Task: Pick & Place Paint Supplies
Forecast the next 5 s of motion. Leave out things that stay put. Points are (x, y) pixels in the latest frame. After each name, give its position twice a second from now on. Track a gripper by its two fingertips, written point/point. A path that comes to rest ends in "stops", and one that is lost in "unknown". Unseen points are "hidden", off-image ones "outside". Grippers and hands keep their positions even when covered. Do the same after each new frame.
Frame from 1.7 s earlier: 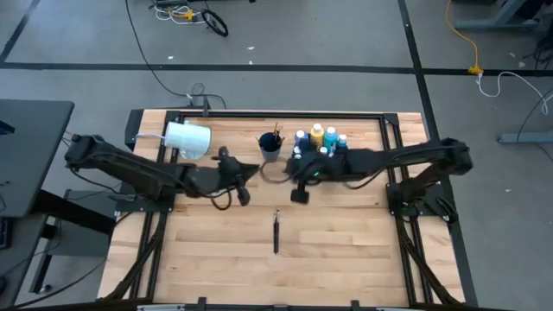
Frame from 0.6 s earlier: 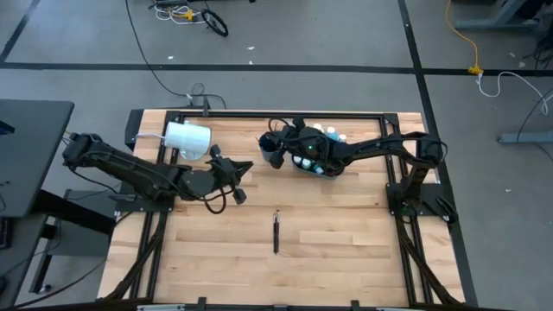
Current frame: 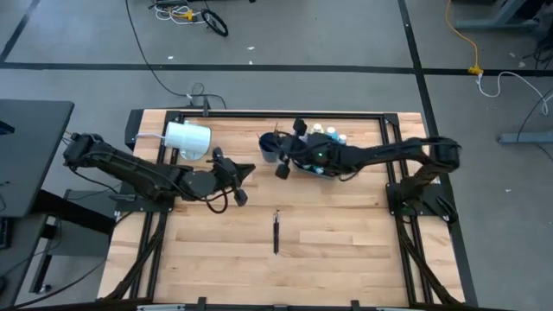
thin black paintbrush: (277, 232) (277, 232) (277, 232) (277, 232) (277, 232) (277, 232) (277, 232) (277, 232) (276, 230) (285, 218) (293, 206)
thin black paintbrush: (276, 232) (276, 232) (276, 232) (276, 232) (276, 232) (275, 232) (271, 230) (263, 225) (258, 224) (248, 213) (232, 201)
thin black paintbrush: (276, 233) (276, 233) (276, 233) (276, 233) (276, 233) (275, 233) (273, 232) (269, 232) (262, 235) stops
robot's left gripper: (254, 165)/(255, 167) (268, 183)/(269, 186) (285, 204)/(287, 210) (281, 210)/(285, 215) (279, 208)/(283, 213) (279, 208)/(283, 212) (276, 206)/(281, 211) (279, 209)/(279, 210) (285, 209)/(285, 209) (296, 194)/(297, 194) (292, 172)/(292, 173)
robot's right gripper: (265, 144)/(267, 140) (295, 179)/(295, 174) (311, 184)/(311, 179) stops

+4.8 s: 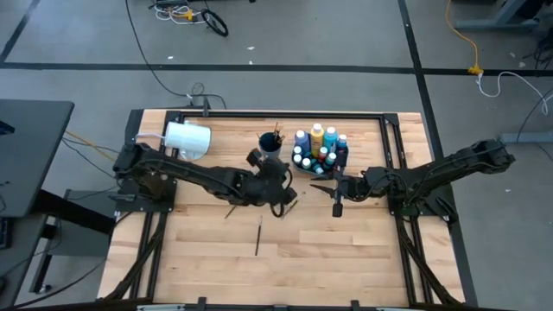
thin black paintbrush: (293, 206) hidden hidden hidden hidden hidden hidden hidden (276, 132) hidden hidden
thin black paintbrush: (237, 204) (225, 197) (213, 189) (206, 187) stops
robot's left gripper: (289, 165)/(289, 165) (291, 183)/(293, 186) (307, 194)/(311, 201) (303, 192)/(308, 198) (305, 193)/(307, 195) (308, 186)/(308, 186) (290, 149)/(290, 149) (291, 116)/(292, 116) (278, 115)/(278, 115) (281, 121)/(281, 121) (287, 117)/(287, 117)

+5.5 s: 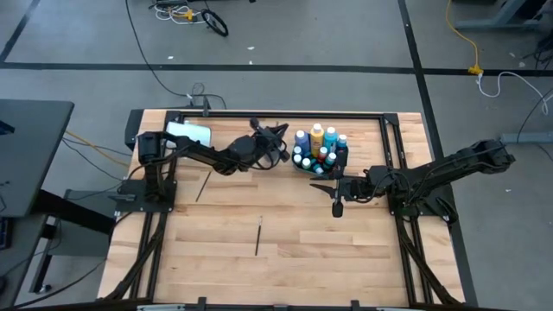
thin black paintbrush: (204, 186) (204, 186) (204, 186) hidden hidden hidden hidden hidden hidden (223, 187) hidden
robot's left gripper: (287, 124)/(288, 125) (286, 127)/(290, 132) (270, 148)/(276, 156) (246, 180)/(252, 186) (221, 177)/(228, 181) (207, 175)/(214, 177) (208, 170)/(215, 172) (209, 170)/(215, 172) (214, 171)/(215, 171) (231, 170)/(231, 170) (239, 174)/(241, 177)

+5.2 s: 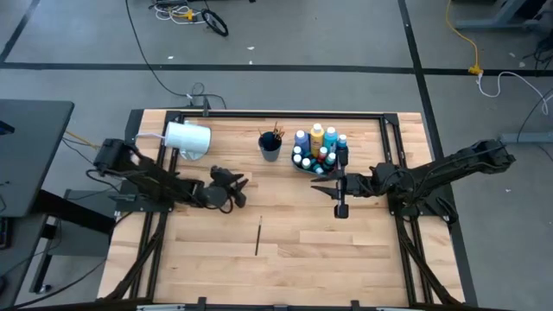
thin black paintbrush: hidden hidden hidden hidden hidden hidden (275, 186) (286, 190) (287, 190) (287, 183) (284, 158)
robot's left gripper: (244, 175)/(248, 180) (240, 178)/(246, 182) (246, 179)/(250, 183) (244, 179)/(244, 180) (254, 173)/(254, 173) (262, 169)/(262, 169) (286, 181)/(286, 181) (295, 188)/(295, 188) (296, 190)/(296, 190) (286, 178)/(288, 184) (248, 151)/(256, 156)
robot's right gripper: (311, 186)/(311, 181) (311, 187)/(311, 183) (311, 187)/(311, 182) (311, 189)/(311, 184) (311, 189)/(311, 184) (303, 188)/(303, 182) (286, 196)/(285, 185) (284, 201)/(282, 191) (283, 196)/(283, 196) (284, 195)/(283, 194) (279, 155)/(279, 154)

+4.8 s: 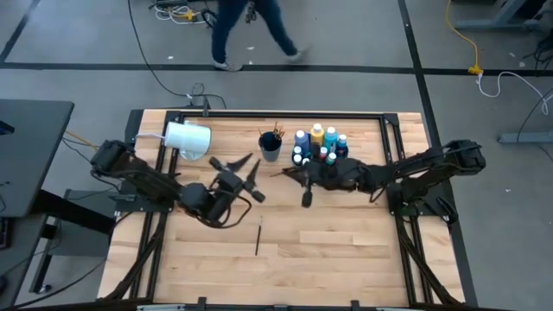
thin black paintbrush: (288, 172) (279, 138) (275, 141) stops
robot's left gripper: (255, 155)/(262, 161) (251, 154)/(258, 159) (252, 155)/(258, 160) (254, 160)/(260, 165) (266, 186)/(270, 192) (273, 174)/(277, 181) (292, 173)/(293, 178) (279, 202)/(281, 205) (270, 217)/(273, 221) (261, 214)/(267, 220) (261, 215)/(263, 217)
robot's right gripper: (283, 172)/(283, 171) (276, 136)/(277, 136) (272, 147)/(274, 143) (269, 150)/(272, 142) (277, 174)/(279, 164) (282, 198)/(283, 187) (296, 199)/(298, 188) (304, 199)/(306, 188) (301, 202)/(303, 191) stops

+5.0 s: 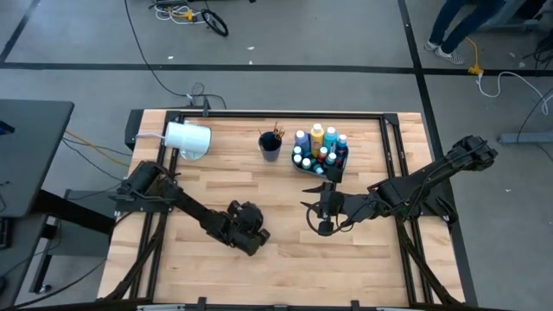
robot's left gripper: (261, 215)/(263, 217) (265, 211)/(265, 211) (272, 170)/(272, 170) (287, 124)/(287, 124) (294, 123)/(295, 123) (284, 130)/(285, 131) (289, 134)/(292, 137) (265, 152)/(265, 153) (219, 156)/(219, 157) (207, 164)/(207, 165) (215, 174)/(215, 174)
robot's right gripper: (301, 202)/(303, 191) (301, 202)/(303, 191) (301, 202)/(303, 191) (301, 202)/(303, 191) (302, 201)/(303, 190) (302, 201)/(304, 190) (302, 201)/(304, 190) (310, 198)/(310, 187) (332, 199)/(331, 195) (350, 198)/(349, 196) (352, 197)/(352, 194)

